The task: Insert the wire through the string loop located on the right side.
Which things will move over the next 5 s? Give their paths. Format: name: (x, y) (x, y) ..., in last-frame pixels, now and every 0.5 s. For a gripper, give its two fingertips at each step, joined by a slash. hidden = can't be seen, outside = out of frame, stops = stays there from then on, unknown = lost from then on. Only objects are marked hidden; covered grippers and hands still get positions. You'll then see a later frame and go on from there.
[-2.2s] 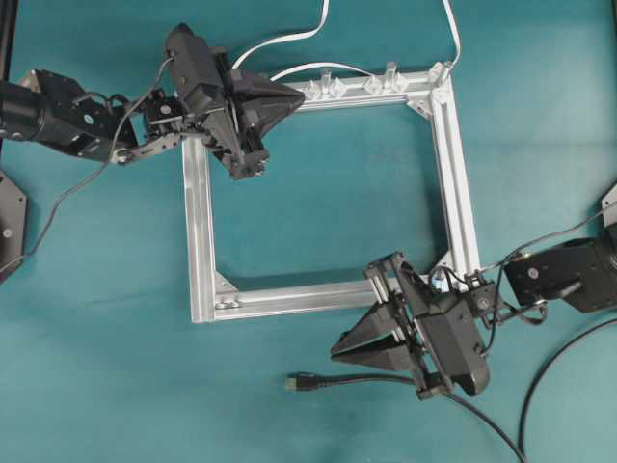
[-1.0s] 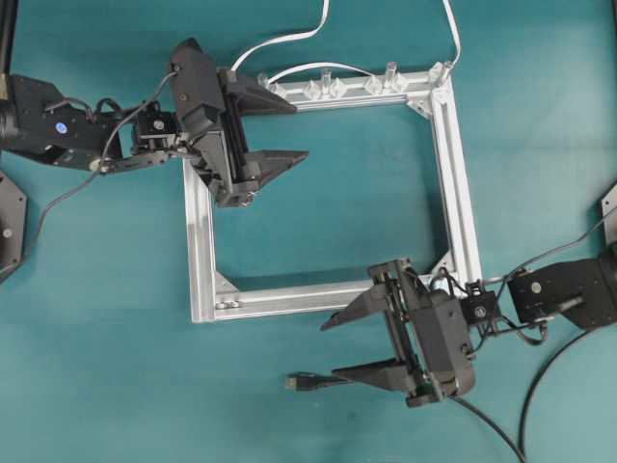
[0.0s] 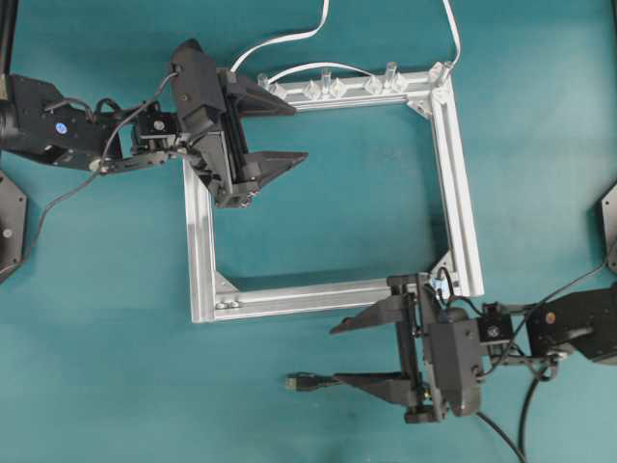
black USB cable: (459, 400) (459, 400) (459, 400) (459, 400) (460, 400) (461, 400) (466, 396) (471, 391) (478, 389) (487, 389) (507, 391)
robot's left gripper: (290, 104)/(307, 163) (286, 109)/(303, 168) (285, 114)/(302, 174) (286, 114)/(302, 173) (286, 114)/(302, 173) (285, 115)/(302, 174) (286, 116)/(302, 175) (284, 116)/(300, 176) stops
robot's right gripper: (338, 387)/(332, 329) (324, 400)/(320, 346) (325, 405)/(322, 352) (325, 404)/(322, 359) (327, 391)/(327, 384) (328, 391)/(327, 384) (332, 385)/(331, 377) (334, 385)/(333, 377) (336, 389)/(335, 380) (349, 395)/(347, 387) (396, 399)/(394, 391)

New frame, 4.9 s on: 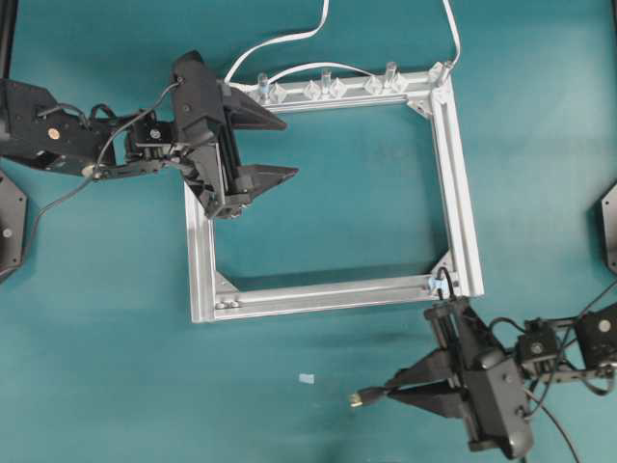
black USB cable: (503, 391) (528, 395) (533, 393) (537, 379) (543, 368) (551, 357) (558, 349) (561, 346) (561, 346) (561, 346) (563, 341)
robot's right gripper: (390, 397)/(388, 389) (440, 410)/(436, 402) (478, 388)/(475, 381) (508, 372)/(504, 365) (509, 357)/(506, 350) (496, 315)/(494, 308) (493, 284)/(491, 277) (493, 284)/(491, 276) (493, 284)/(491, 276) (493, 284)/(491, 276) (474, 287)/(473, 280)

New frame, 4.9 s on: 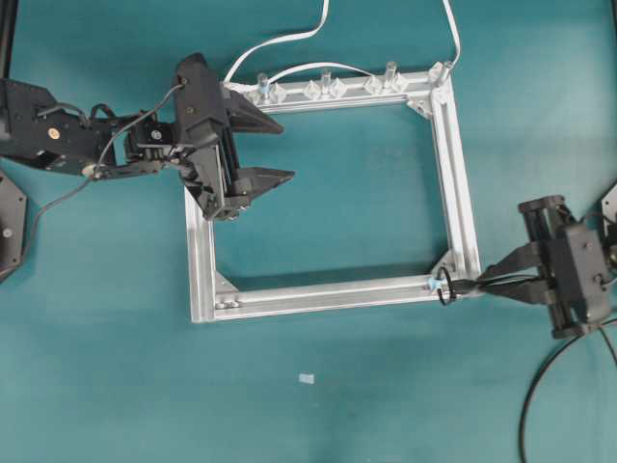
robot's left gripper: (279, 123)/(294, 181) (280, 124)/(295, 183) (281, 128)/(295, 187) (292, 156)/(302, 219) (290, 233)/(300, 291) (308, 251)/(319, 309) (377, 261)/(390, 320) (420, 268)/(432, 328) (429, 283)/(434, 305) (426, 279)/(430, 296) (426, 280)/(429, 297)
robot's right gripper: (482, 286)/(480, 279) (452, 287)/(451, 280) (447, 287)/(446, 280) stops

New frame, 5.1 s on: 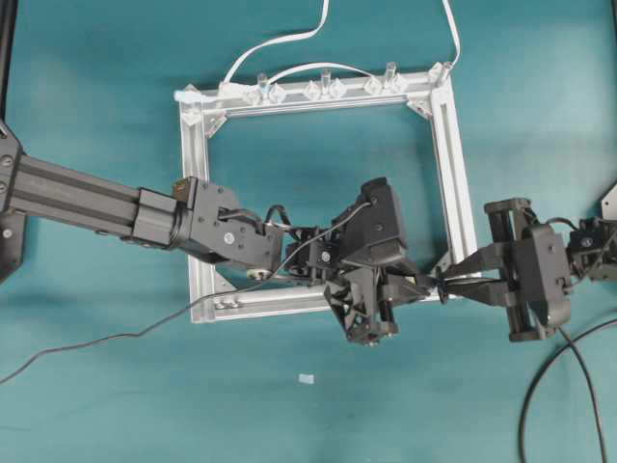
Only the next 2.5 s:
black USB cable: (555, 333) (552, 331) (528, 335) (480, 336) (459, 321) (450, 311)
robot's left gripper: (426, 281)/(429, 298) (421, 281)/(425, 298) (369, 279)/(372, 296) (278, 283)/(281, 301) (200, 284)/(202, 301) (166, 296)/(168, 313)
robot's right gripper: (445, 286)/(444, 278) (455, 304)/(450, 253) stops

